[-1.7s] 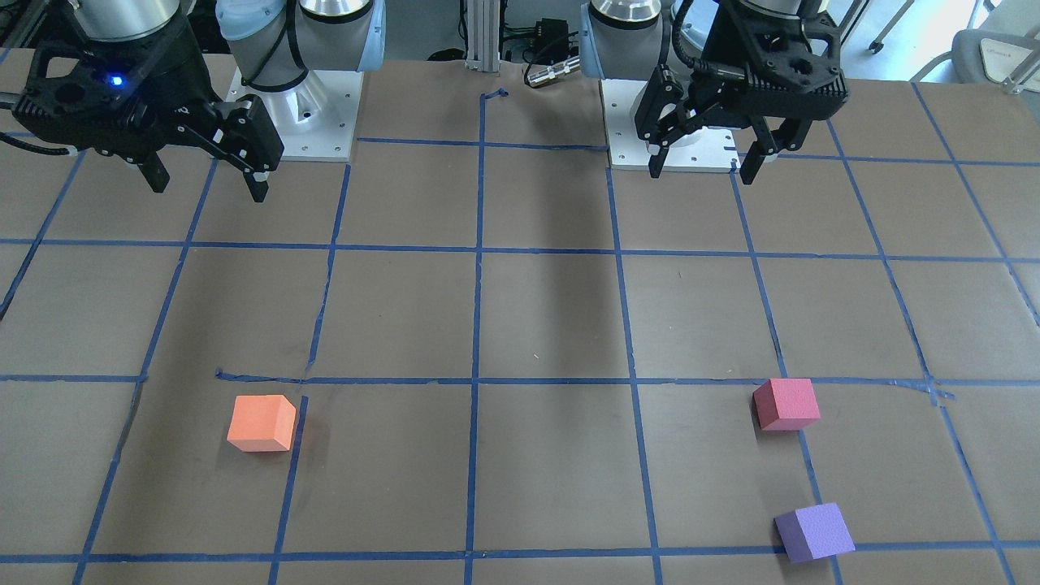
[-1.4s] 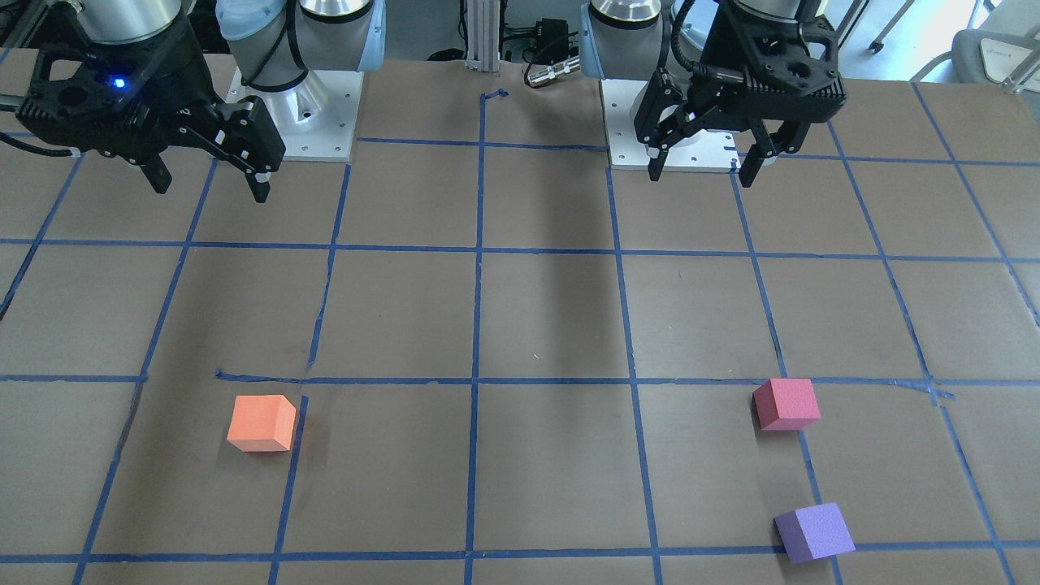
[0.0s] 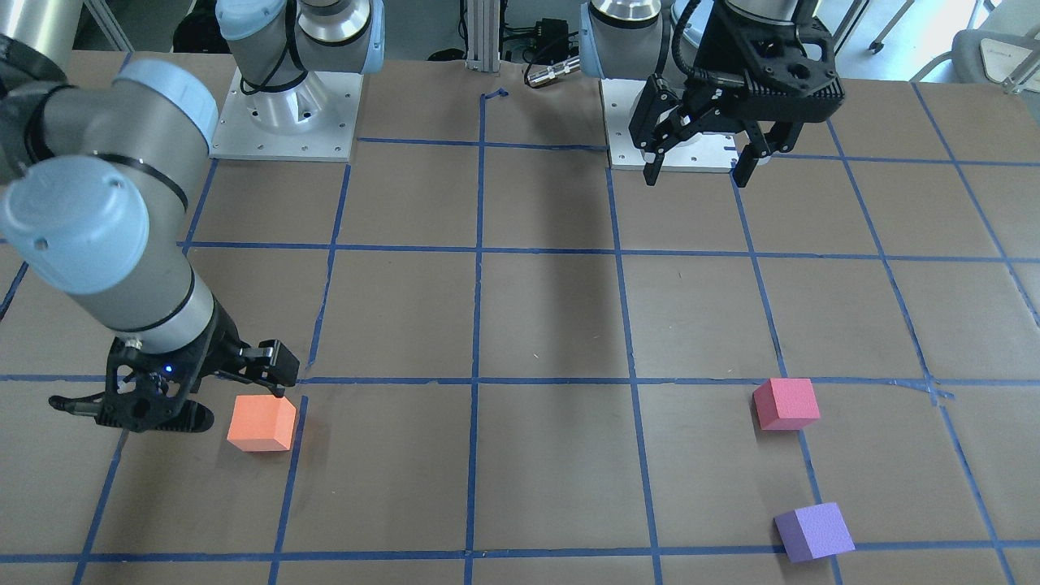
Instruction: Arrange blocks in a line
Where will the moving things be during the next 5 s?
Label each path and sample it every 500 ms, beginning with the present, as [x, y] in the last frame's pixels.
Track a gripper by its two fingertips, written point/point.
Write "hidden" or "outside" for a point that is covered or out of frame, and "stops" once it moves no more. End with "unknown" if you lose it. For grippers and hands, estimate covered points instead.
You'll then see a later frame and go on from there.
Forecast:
orange block: [262, 422] [263, 422] [266, 423] [276, 432] [286, 440] [298, 449] [401, 469] [457, 461] [488, 437] [497, 426] [496, 421]
robot's left gripper: [733, 184]/[651, 182] [732, 185]/[651, 183] [732, 188]/[651, 186] [724, 196]/[645, 194] [723, 194]/[645, 192] [727, 195]/[649, 193] [744, 192]/[664, 194] [762, 194]/[682, 197] stops
robot's right gripper: [279, 388]/[201, 384] [287, 434]/[217, 433] [296, 440]/[231, 438] [294, 437]/[240, 436] [287, 436]/[247, 435] [312, 463]/[269, 461] [429, 485]/[387, 482] [507, 460]/[467, 457] [518, 437]/[479, 435] [516, 429]/[475, 427] [519, 427]/[456, 423]

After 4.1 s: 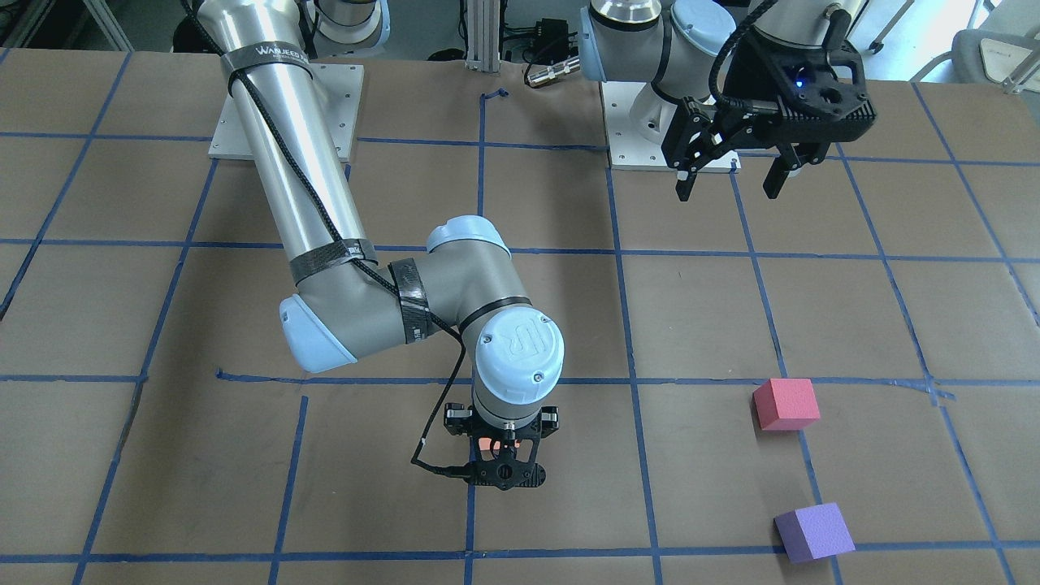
orange block: [497, 431] [497, 425] [496, 419] [496, 416] [496, 416] [496, 416] [496, 416] [496, 416] [531, 420] [574, 425] [631, 433]
robot's left gripper: [763, 195]/[684, 198] [764, 195]/[684, 197] [764, 193]/[684, 194] [766, 214]/[687, 219] [673, 283]/[596, 290] [584, 367]/[512, 373] [533, 406]/[468, 409] [526, 416]/[464, 419] [520, 418]/[472, 421] [543, 426]/[510, 429] [669, 438]/[635, 445]
robot's right gripper: [516, 434]/[477, 433] [521, 428]/[469, 425] [505, 424]/[439, 419] [396, 354]/[314, 354] [311, 241]/[221, 243] [305, 226]/[216, 228] stops

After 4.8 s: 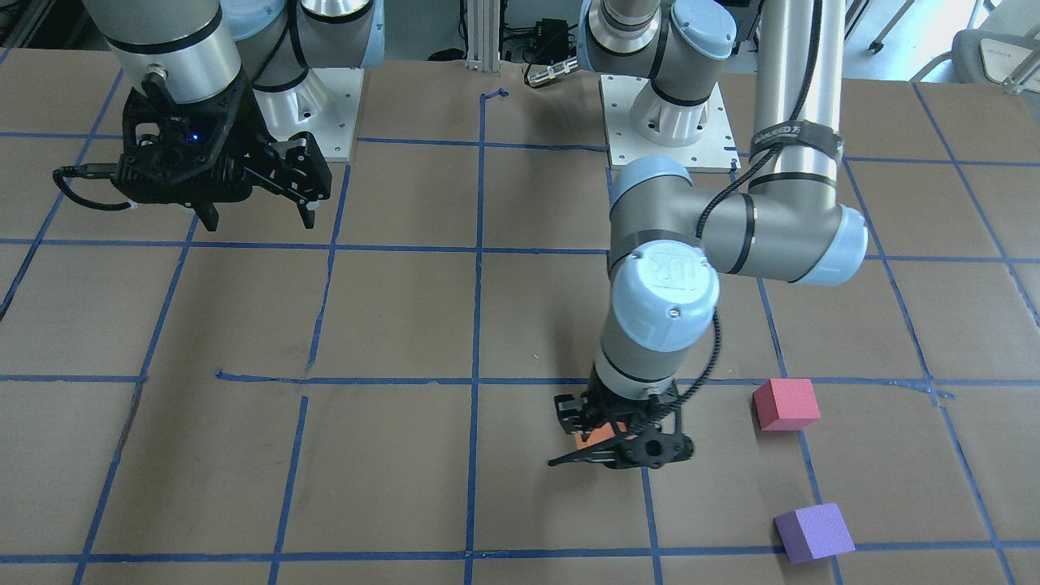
orange block: [603, 429] [690, 441] [778, 454] [815, 460] [805, 461] [800, 461] [798, 459] stops
robot's left gripper: [617, 430]/[584, 434] [768, 453]/[734, 459] [838, 461]/[805, 462] [834, 469]/[802, 469] [822, 467]/[792, 468] [816, 464]/[786, 465] [815, 463]/[785, 463] [813, 463]/[783, 463] [823, 460]/[776, 460] [842, 436]/[782, 435] [773, 377]/[697, 372]

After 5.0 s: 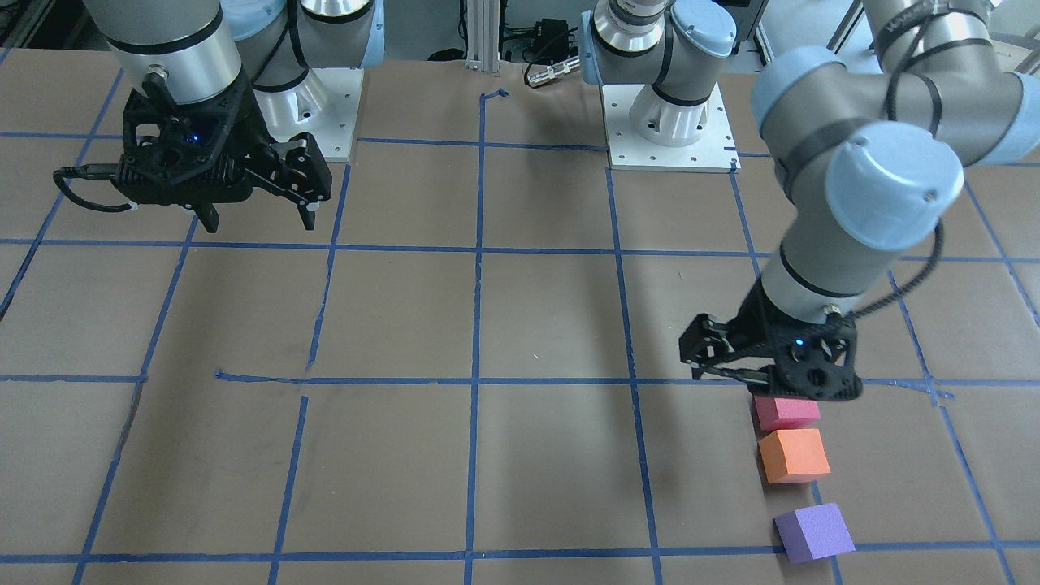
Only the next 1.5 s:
robot's left gripper: [778, 380]/[703, 376] [739, 274]/[657, 265] [747, 194]/[662, 185] [761, 170]/[676, 162]

